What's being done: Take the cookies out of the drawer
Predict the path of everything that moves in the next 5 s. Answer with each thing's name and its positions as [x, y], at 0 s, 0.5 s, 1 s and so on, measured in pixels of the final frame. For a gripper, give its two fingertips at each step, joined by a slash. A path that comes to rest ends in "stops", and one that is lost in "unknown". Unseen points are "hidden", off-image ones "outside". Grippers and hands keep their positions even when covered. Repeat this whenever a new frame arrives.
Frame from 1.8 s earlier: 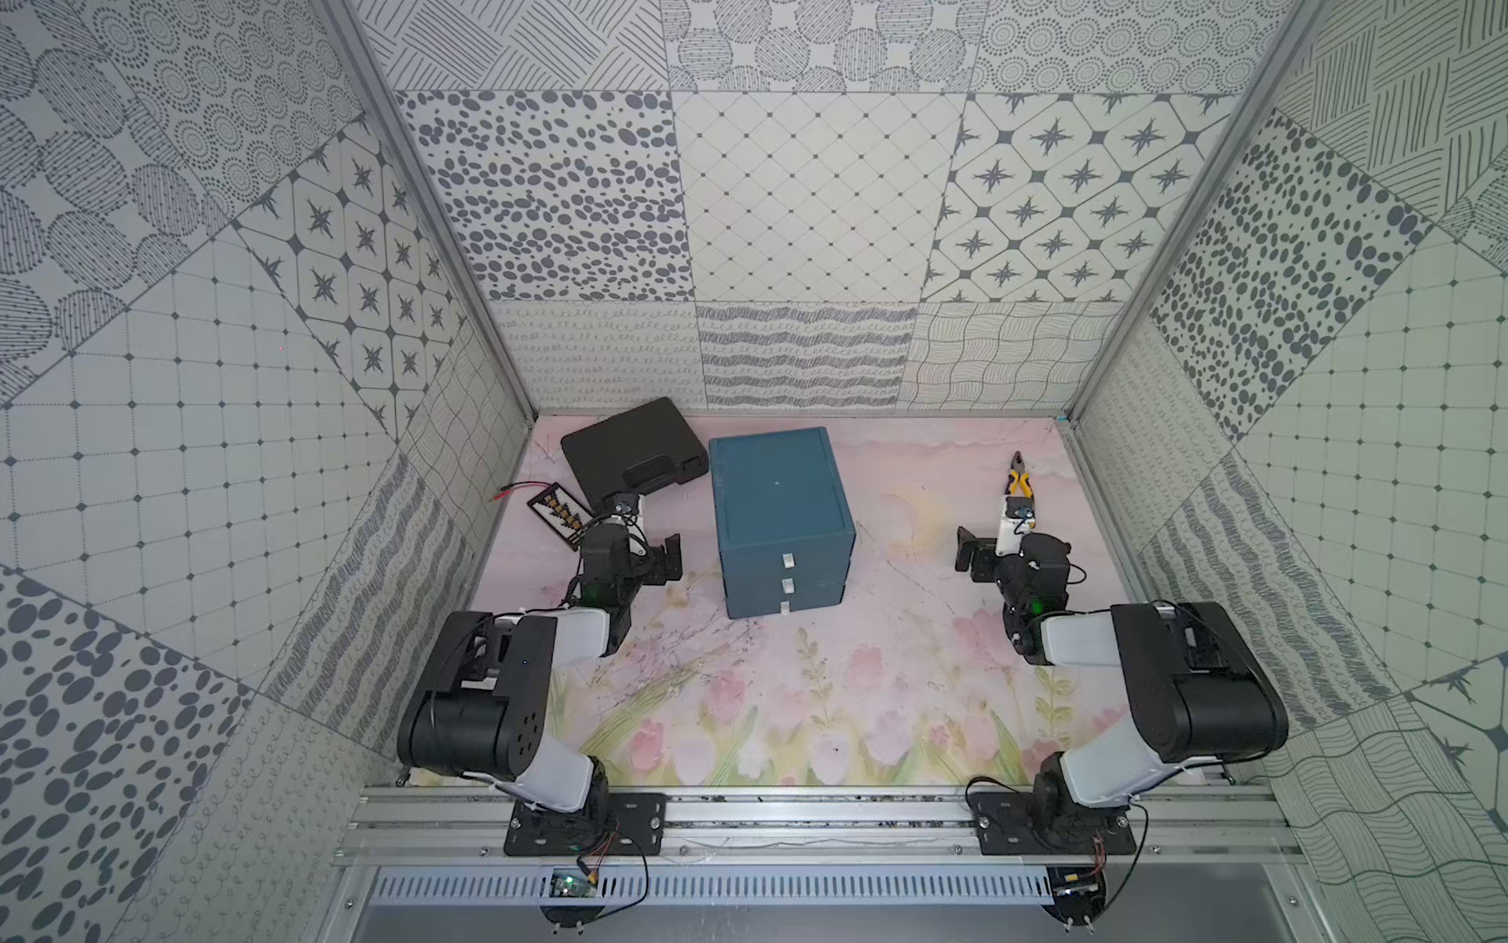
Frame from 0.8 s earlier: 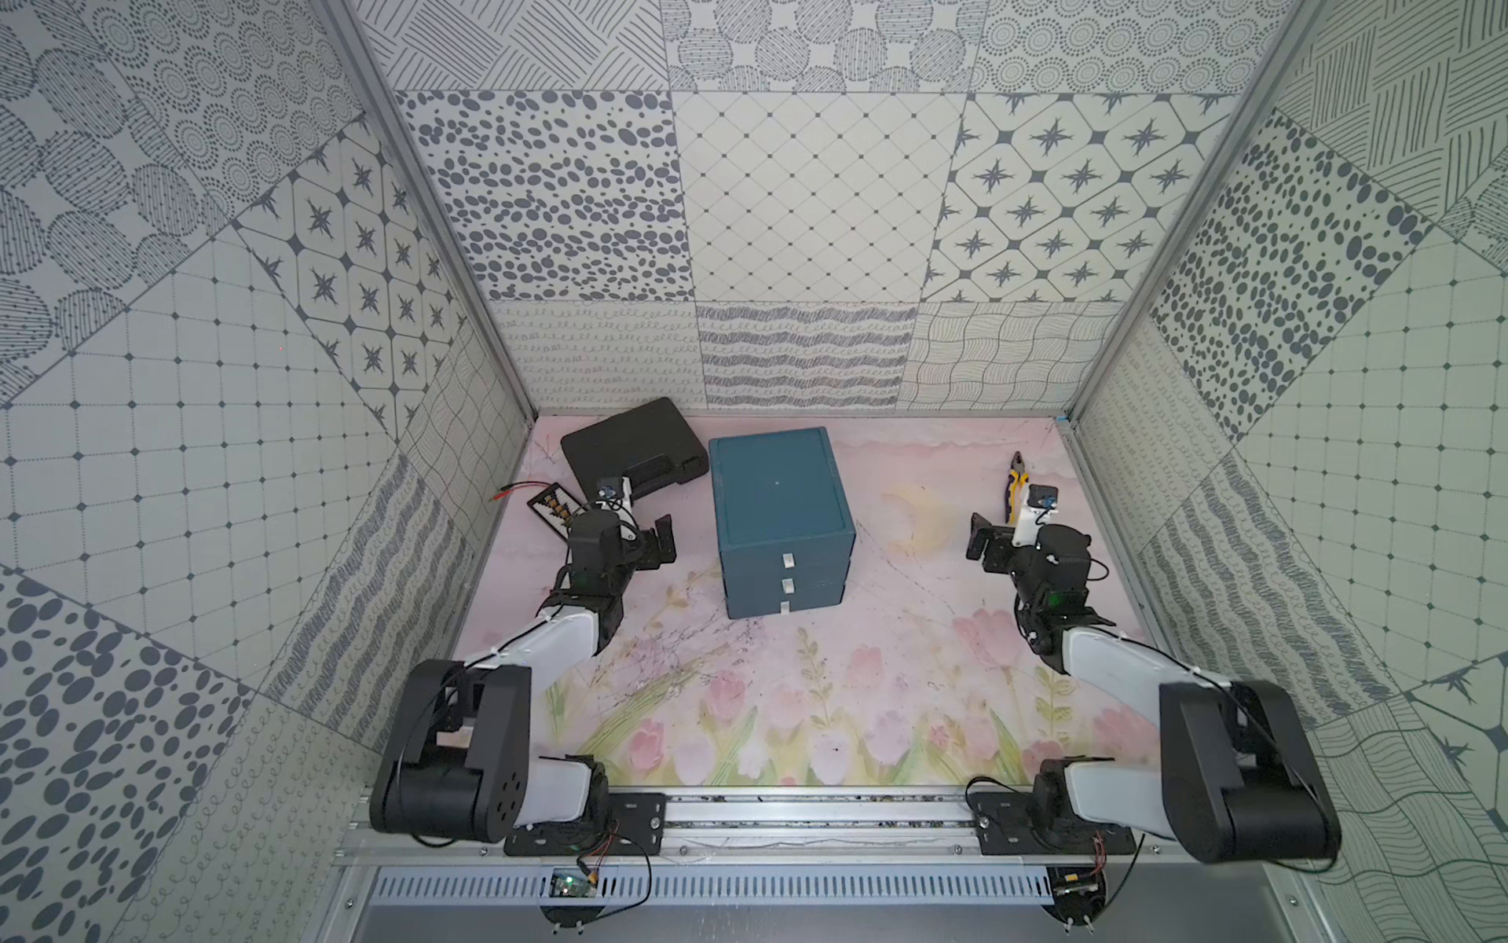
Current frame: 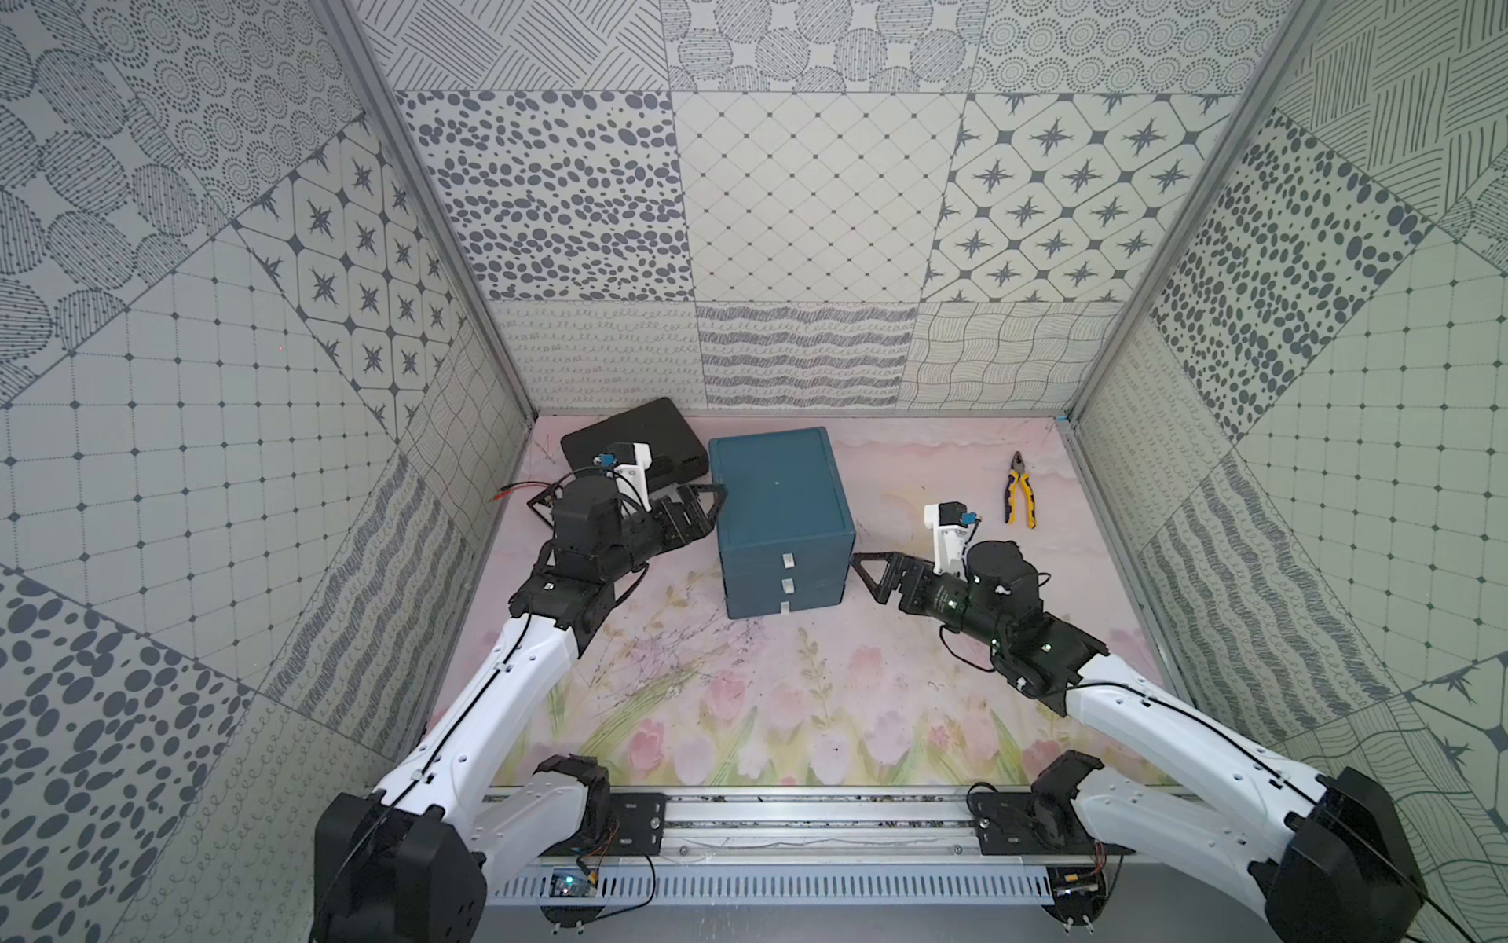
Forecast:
teal drawer with white pull: [785, 516] [785, 516] [785, 516] [789, 512] [793, 513] [798, 540] [804, 574] [807, 589] stops
green cookie packet: hidden hidden hidden hidden hidden [844, 540] [847, 565] [850, 579] [852, 582] hidden hidden
green cookie packet: hidden hidden hidden hidden hidden [825, 547] [829, 574] [832, 589] stops
green cookie packet: hidden hidden hidden hidden hidden [792, 552] [795, 575] [797, 589] stops
green cookie packet: hidden hidden hidden hidden hidden [759, 561] [760, 585] [762, 599] stops
robot's left gripper: [684, 507]/[725, 491] [719, 521]/[757, 503] [720, 526]/[760, 506] [725, 532]/[766, 512] [729, 535]/[770, 516] [730, 536]/[771, 517] [729, 524]/[770, 505] [728, 525]/[770, 505] [713, 514]/[759, 497] [704, 533]/[752, 518] [715, 543]/[762, 527]
robot's right gripper: [853, 559]/[888, 567] [806, 581]/[832, 589] [784, 559]/[800, 567] [781, 555]/[788, 558] [795, 559]/[797, 560] [797, 588]/[799, 589] [798, 635]/[801, 635] [795, 649]/[816, 651] [838, 631]/[870, 632] [833, 559]/[873, 559] [823, 581]/[865, 576]

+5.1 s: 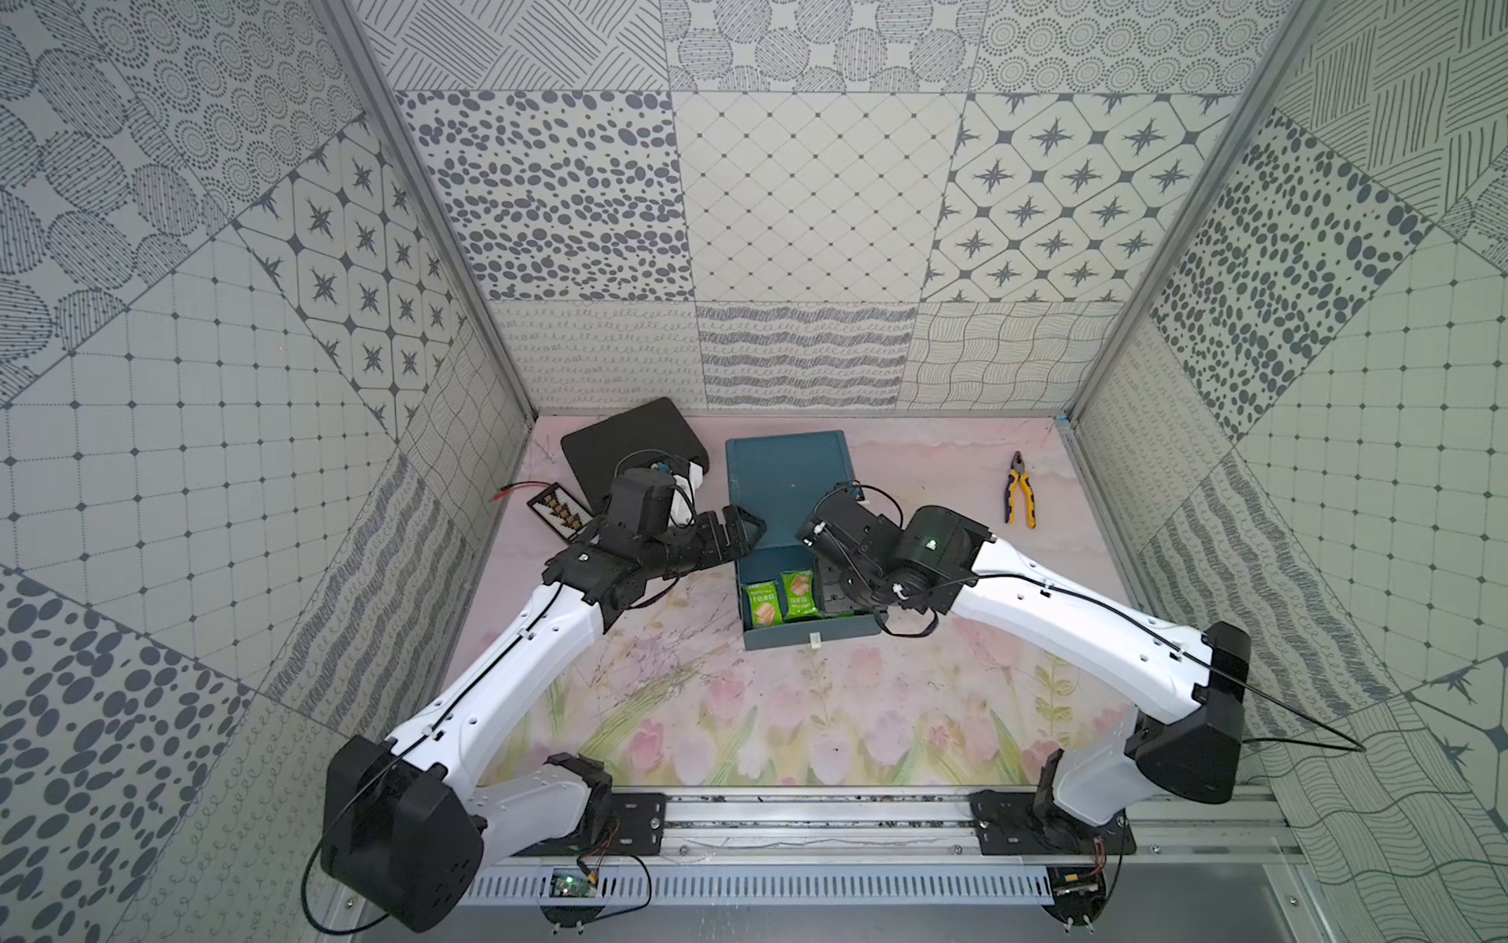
green cookie packet: hidden hidden hidden hidden hidden hidden hidden hidden [851, 556] [915, 527] [919, 546]
robot's left gripper: [718, 543]/[764, 527] [726, 540]/[771, 524] [726, 538]/[771, 522] [724, 534]/[769, 519] [723, 529]/[768, 513] [727, 527]/[772, 510] [729, 528]/[774, 511] [725, 523]/[770, 508] [718, 522]/[764, 506] [744, 510]/[792, 498] [744, 518]/[800, 511]
robot's right gripper: [821, 584]/[863, 579] [820, 585]/[859, 579] [829, 577]/[851, 574] [835, 576]/[838, 575] [829, 568]/[857, 564] [827, 570]/[856, 567] [836, 567]/[841, 567] [832, 571]/[834, 571] [840, 565]/[842, 565] [918, 509]/[921, 510] [913, 541]/[914, 542]

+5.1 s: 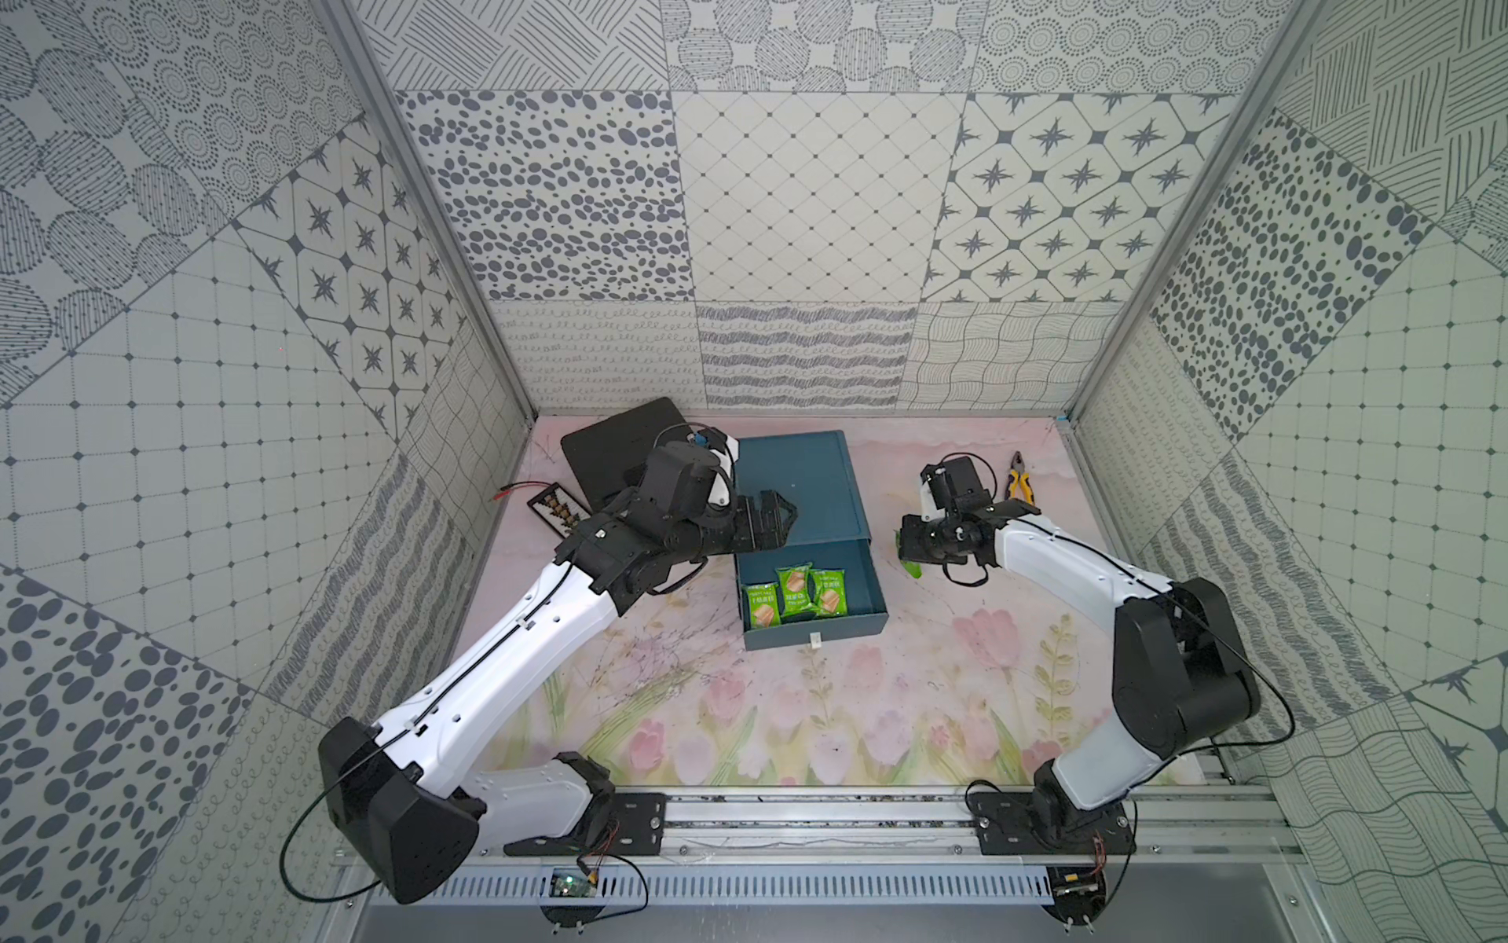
green cookie packet: [912, 556] [887, 563] [880, 563] [879, 563] hidden hidden hidden hidden hidden hidden [879, 563]
green cookie packet: [829, 592] [829, 592] [829, 592] [829, 592] [829, 592] [829, 592] [820, 589] [818, 589] [819, 579] [834, 560] [921, 521]
robot's left gripper: [736, 519]/[793, 512] [715, 527]/[771, 515] [709, 521]/[763, 506] [723, 513]/[773, 497] [729, 519]/[777, 503] [734, 518]/[780, 502] [733, 515]/[779, 499] [732, 514]/[778, 498] [726, 512]/[772, 496] [717, 501]/[763, 485] [770, 502]/[819, 498]
robot's right gripper: [903, 546]/[905, 547] [877, 553]/[885, 554] [878, 524]/[904, 530] [866, 492]/[899, 492] [799, 571]/[835, 568] [792, 587]/[828, 585] [784, 571]/[802, 570] [790, 574]/[799, 573] [804, 572]/[814, 572] [819, 551]/[828, 550] [925, 505]/[931, 508]

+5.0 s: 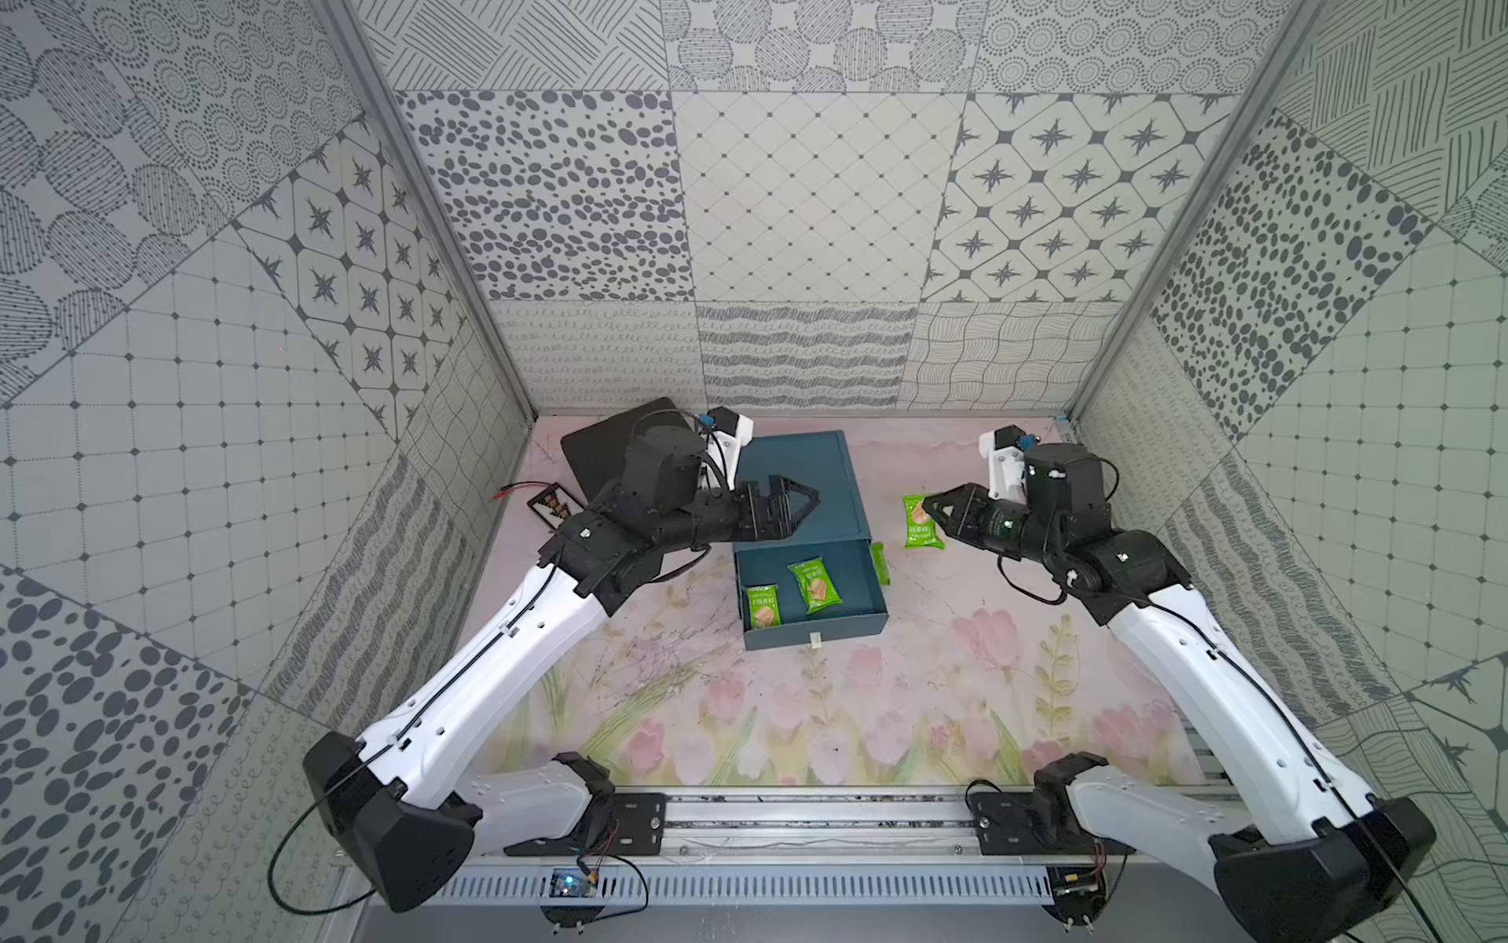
green cookie packet: [921, 521] [928, 544] [916, 559] [901, 561] [902, 561] [902, 561] hidden hidden hidden hidden hidden
robot's left gripper: [770, 502]/[819, 498] [770, 510]/[824, 510] [741, 503]/[797, 496] [739, 503]/[795, 496] [726, 499]/[782, 490] [716, 513]/[771, 503] [720, 524]/[773, 512] stops
robot's right gripper: [925, 505]/[931, 508] [929, 529]/[935, 532] [914, 554]/[920, 557] [903, 546]/[911, 550] [899, 531]/[924, 541] [892, 496]/[923, 501] [810, 561]/[849, 557] [792, 572]/[836, 570] [789, 579]/[834, 575] [795, 577]/[818, 573] [803, 574]/[814, 573]

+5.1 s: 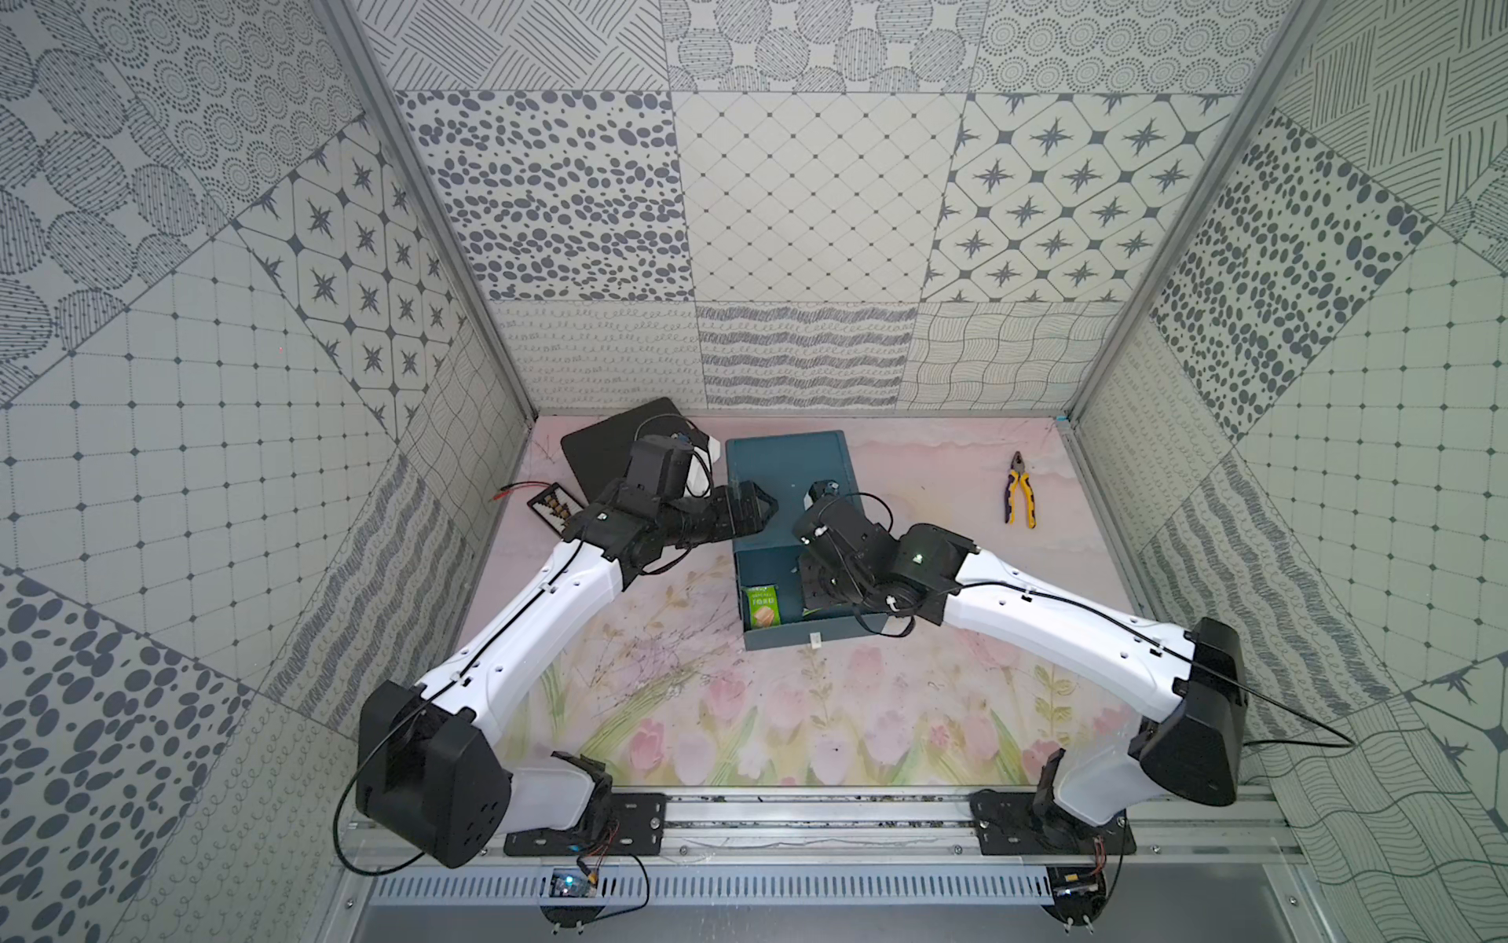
green cookie packet: hidden [820, 573] [868, 568] [916, 564] [940, 558] [929, 553] [924, 556] [924, 554] [924, 554] hidden hidden
robot's left gripper: [727, 519]/[776, 506] [716, 513]/[767, 500] [765, 508]/[816, 505] [813, 540]/[867, 548] [769, 522]/[827, 528] [743, 519]/[801, 521] [727, 511]/[786, 512] [708, 455]/[763, 441] [730, 465]/[781, 441] [742, 475]/[792, 450] [749, 481]/[797, 456]
robot's right gripper: [805, 573]/[816, 571] [817, 558]/[826, 556] [935, 504]/[944, 506] [940, 541]/[948, 544] [939, 541]/[947, 544] [921, 540]/[929, 542] [900, 544]/[940, 555] [891, 510]/[934, 528] [834, 535]/[877, 550] [788, 573]/[824, 579] [761, 595]/[793, 597]

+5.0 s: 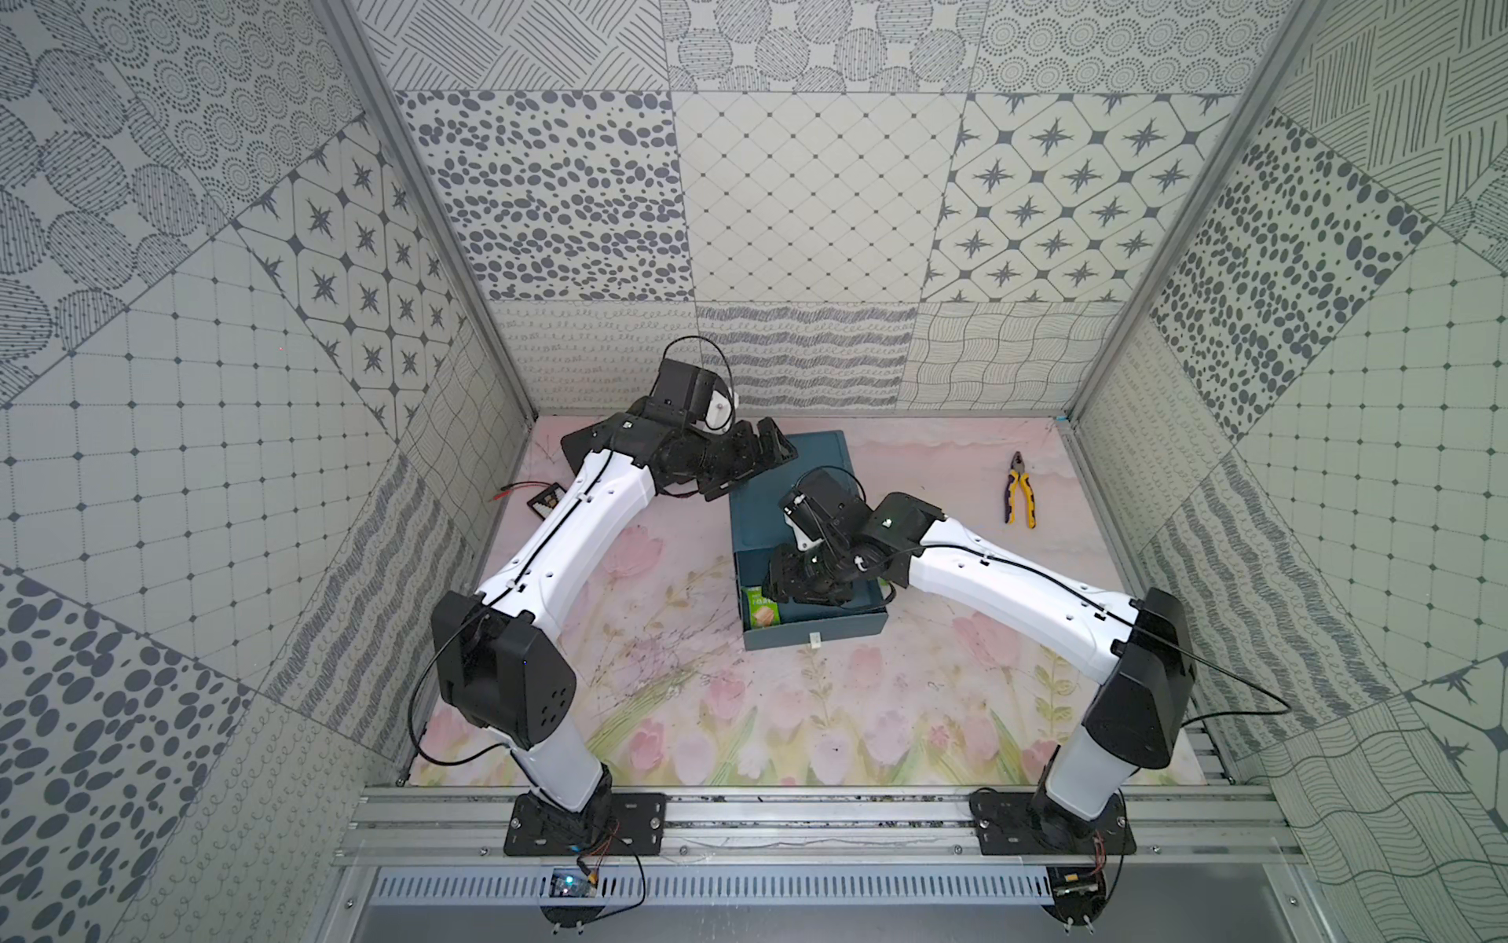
green cookie packet: [763, 604] [763, 604] [761, 604] [776, 592] [793, 574] [851, 505] [942, 505] [972, 542] [968, 551] [956, 550] [950, 552]
robot's left gripper: [749, 481]/[797, 456] [749, 485]/[797, 460] [742, 491]/[791, 466] [733, 490]/[784, 465] [723, 482]/[776, 457] [715, 470]/[769, 445] [743, 499]/[796, 480] [765, 539]/[816, 530] [769, 535]/[820, 529] [766, 536]/[818, 530] [760, 524]/[815, 517]
robot's right gripper: [762, 594]/[794, 597] [758, 602]/[775, 602] [764, 594]/[770, 595] [778, 579]/[783, 579] [794, 568]/[799, 569] [864, 492]/[867, 495] [961, 504]/[965, 506] [978, 535]/[982, 536] [974, 539]/[977, 540] [953, 538]/[957, 539] [938, 532]/[973, 540]

